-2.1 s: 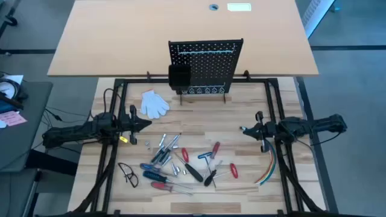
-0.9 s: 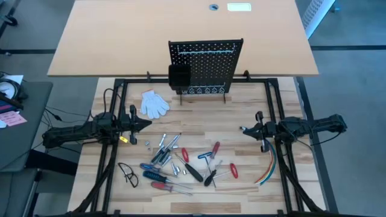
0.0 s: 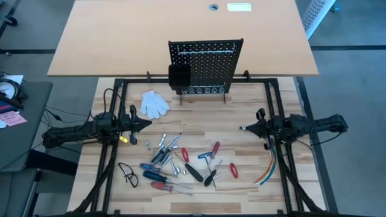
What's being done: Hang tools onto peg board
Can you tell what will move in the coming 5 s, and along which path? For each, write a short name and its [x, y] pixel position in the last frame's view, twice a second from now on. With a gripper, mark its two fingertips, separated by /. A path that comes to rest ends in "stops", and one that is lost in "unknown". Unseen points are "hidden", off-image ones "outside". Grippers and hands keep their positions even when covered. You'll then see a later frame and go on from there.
red-handled hex driver: [186, 155] [186, 155] [186, 155] [186, 155] [186, 155] [186, 155] [186, 155] [186, 155] [186, 153] [193, 143] [210, 123]
robot's right gripper: [247, 129]/[247, 128] [252, 132]/[252, 131] [228, 134]/[227, 133] [221, 149]/[219, 143] [214, 148]/[211, 139] [207, 153]/[204, 145] [190, 156]/[188, 147] [194, 158]/[191, 150] [191, 156]/[190, 152] [199, 139]/[199, 139] [213, 122]/[213, 122]

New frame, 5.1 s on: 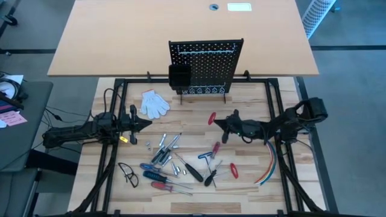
red-handled hex driver: [213, 119] [213, 124] [212, 127] [213, 126] [214, 125] [215, 125] [215, 123] [214, 125] [204, 115] [192, 100] [188, 103]
robot's right gripper: [214, 121]/[214, 121] [216, 126]/[216, 126] [210, 134]/[213, 130] [213, 130]/[210, 122] [215, 131]/[210, 125] [209, 130]/[207, 124] [218, 128]/[214, 120] [219, 128]/[216, 123] [217, 127]/[216, 125] [217, 107]/[217, 107] [201, 125]/[202, 121]

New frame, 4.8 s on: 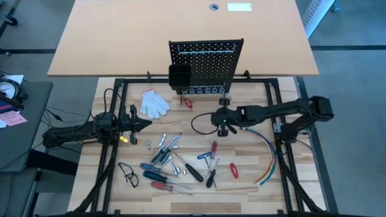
red-handled hex driver: [188, 103] [189, 104] [189, 104] [189, 104] [189, 104] [189, 105] [190, 126] [190, 148] [191, 157] stops
robot's right gripper: [213, 118]/[213, 116] [189, 115]/[191, 110] [189, 106]/[189, 106] [190, 110]/[190, 110] [184, 113]/[184, 113] [177, 117]/[177, 117] [180, 117]/[180, 117] [189, 135]/[189, 135] [195, 152]/[193, 147] [194, 151]/[187, 146] [192, 154]/[186, 151]

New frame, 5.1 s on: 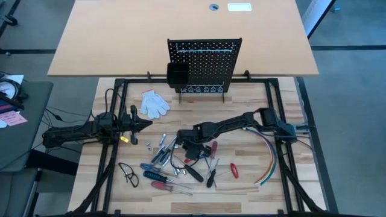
robot's right gripper: [192, 154]/[187, 152] [199, 148]/[197, 145] [194, 152]/[191, 150] [188, 156]/[184, 154] [189, 155]/[184, 153] [192, 153]/[184, 152] [191, 157]/[185, 155] [192, 152]/[188, 150] [183, 158]/[179, 155] [188, 144]/[188, 143] [189, 140]/[189, 140]

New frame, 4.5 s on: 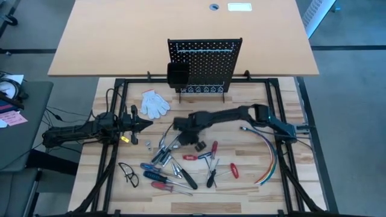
red-handled hex driver: [190, 157] [190, 157] [190, 156] [189, 156] [190, 157] [198, 140] [198, 144] [197, 142] [199, 142] [208, 139] [208, 142]
robot's left gripper: [152, 123]/[152, 123] [152, 123]/[152, 123] [152, 123]/[152, 123] [152, 123]/[152, 123] [152, 123]/[152, 123] [152, 123]/[152, 123] [152, 123]/[152, 123] [152, 123]/[152, 123] [152, 123]/[152, 123] [152, 121]/[152, 122] [159, 130]/[158, 131]
robot's right gripper: [188, 144]/[188, 143] [189, 140]/[189, 140] [194, 158]/[193, 157] [187, 159]/[188, 148] [189, 160]/[188, 150] [198, 145]/[196, 134] [201, 152]/[204, 142] [201, 147]/[203, 141] [205, 146]/[206, 142] [212, 142]/[212, 139] [214, 146]/[212, 144]

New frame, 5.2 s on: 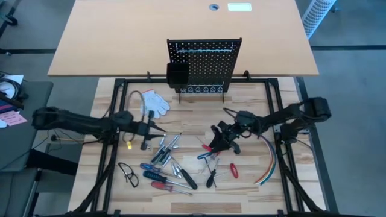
red-handled hex driver: [205, 146] [195, 151] [195, 150] [195, 149] [196, 144] [196, 137] [196, 130] [197, 128] stops
robot's left gripper: [167, 132]/[167, 136] [189, 140]/[185, 148] [194, 144]/[192, 148] [192, 150]/[192, 150] [193, 143]/[193, 143] [192, 135]/[192, 135] stops
robot's right gripper: [210, 151]/[207, 149] [201, 156]/[199, 154] [200, 155]/[198, 153] [199, 154]/[197, 151] [203, 144]/[201, 139] [204, 142]/[205, 136] [200, 139]/[202, 130] [202, 129]/[205, 123] [200, 127]/[205, 118] [197, 125]/[201, 116] [195, 125]/[198, 120]

